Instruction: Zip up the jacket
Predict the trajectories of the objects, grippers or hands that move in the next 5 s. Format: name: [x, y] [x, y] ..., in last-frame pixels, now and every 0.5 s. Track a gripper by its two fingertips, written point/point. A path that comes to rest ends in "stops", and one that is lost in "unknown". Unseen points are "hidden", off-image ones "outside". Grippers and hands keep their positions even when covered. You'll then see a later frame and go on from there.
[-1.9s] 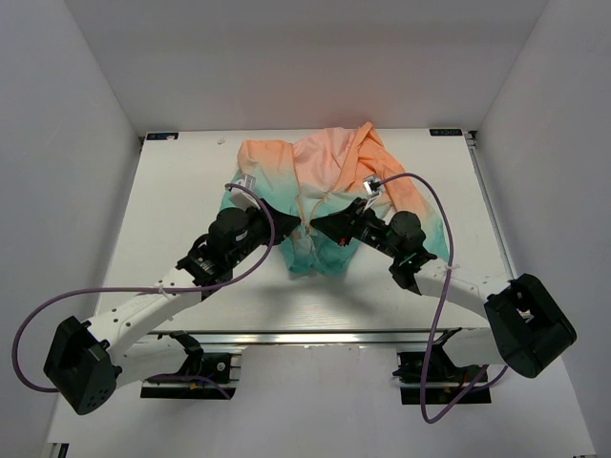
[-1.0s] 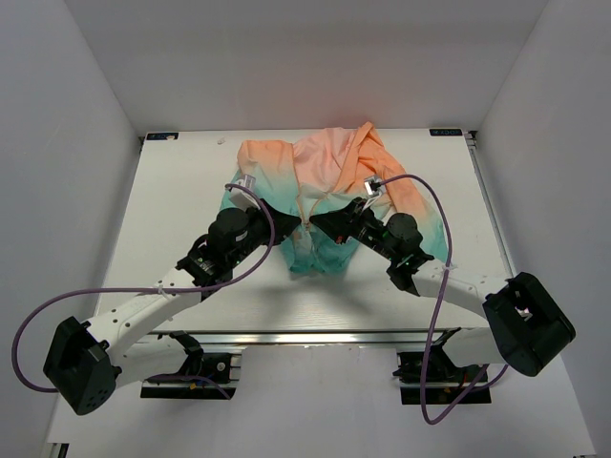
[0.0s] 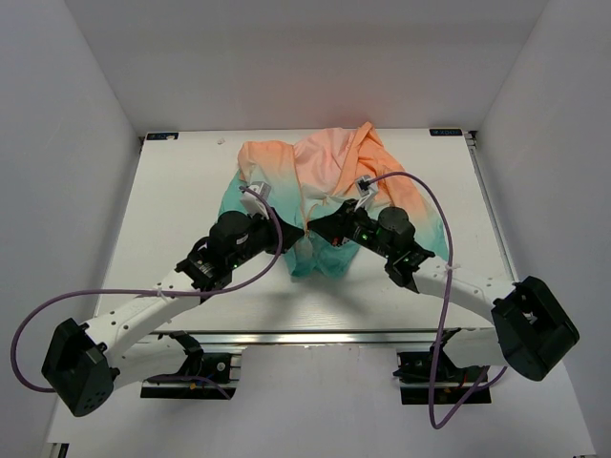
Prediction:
robot's left gripper: [303, 231]/[303, 231] [303, 242]/[303, 242] [295, 252]/[310, 253] [285, 251]/[300, 249] [299, 250]/[305, 249] [303, 245]/[305, 245] [301, 247]/[301, 247] [298, 255]/[298, 255] [300, 262]/[300, 262] [296, 257]/[296, 257] [295, 259]/[295, 259]
robot's right gripper: [309, 221]/[309, 221] [311, 231]/[311, 231] [312, 232]/[312, 232] [310, 234]/[310, 234] [309, 234]/[309, 234] [309, 232]/[309, 232] [308, 233]/[308, 233] [303, 240]/[304, 239] [311, 250]/[326, 236] [301, 282]/[314, 252] [299, 272]/[310, 250]

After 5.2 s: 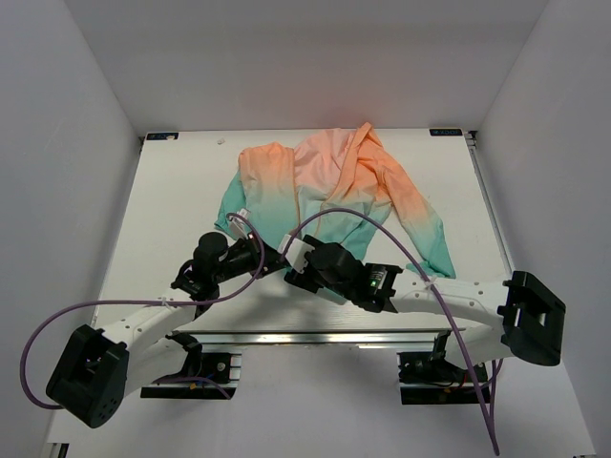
robot's left gripper: [295, 260]/[295, 260] [294, 258]/[294, 258] [294, 258]/[294, 258] [295, 258]/[295, 258] [296, 255]/[296, 255] [292, 259]/[292, 259] [283, 262]/[292, 260] [275, 239]/[298, 250] [279, 185]/[306, 193] [287, 143]/[314, 140] [265, 204]/[286, 228]
robot's right gripper: [297, 271]/[308, 249] [297, 260]/[302, 250] [299, 256]/[299, 255] [299, 256]/[300, 255] [300, 248]/[300, 248] [298, 248]/[298, 248] [299, 251]/[299, 251] [306, 238]/[306, 238] [310, 238]/[310, 238] [311, 231]/[311, 231] [315, 229]/[315, 229]

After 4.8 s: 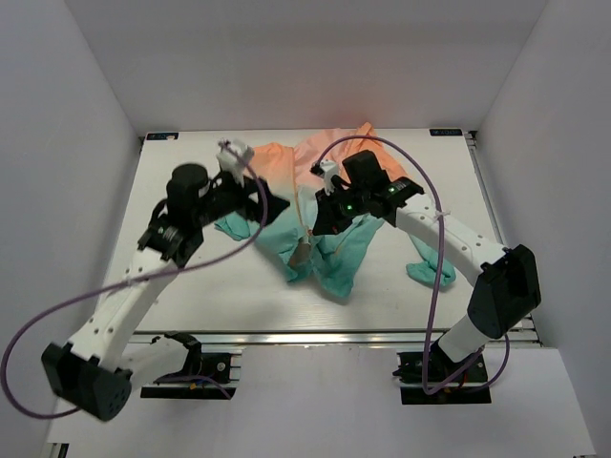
orange and teal jacket: [329, 204] [329, 204] [329, 203] [329, 203] [329, 203] [329, 203] [328, 210] [330, 219] [330, 229] [330, 231] [330, 234]
robot's left gripper: [264, 184]/[288, 199] [282, 215]/[300, 244] [291, 224]/[306, 248] [293, 223]/[302, 236] [299, 232]/[299, 232] [297, 233]/[297, 233] [290, 245]/[290, 245] [286, 275]/[286, 275] [269, 300]/[269, 300] [251, 312]/[276, 311] [244, 276]/[274, 273]
robot's right gripper: [313, 232]/[313, 232] [311, 228]/[311, 228] [309, 229]/[309, 229] [308, 230]/[308, 230] [308, 228]/[308, 228] [308, 221]/[308, 221] [318, 193]/[318, 193] [363, 143]/[363, 143] [385, 130]/[385, 130] [359, 147]/[384, 141] [378, 155]/[407, 157]

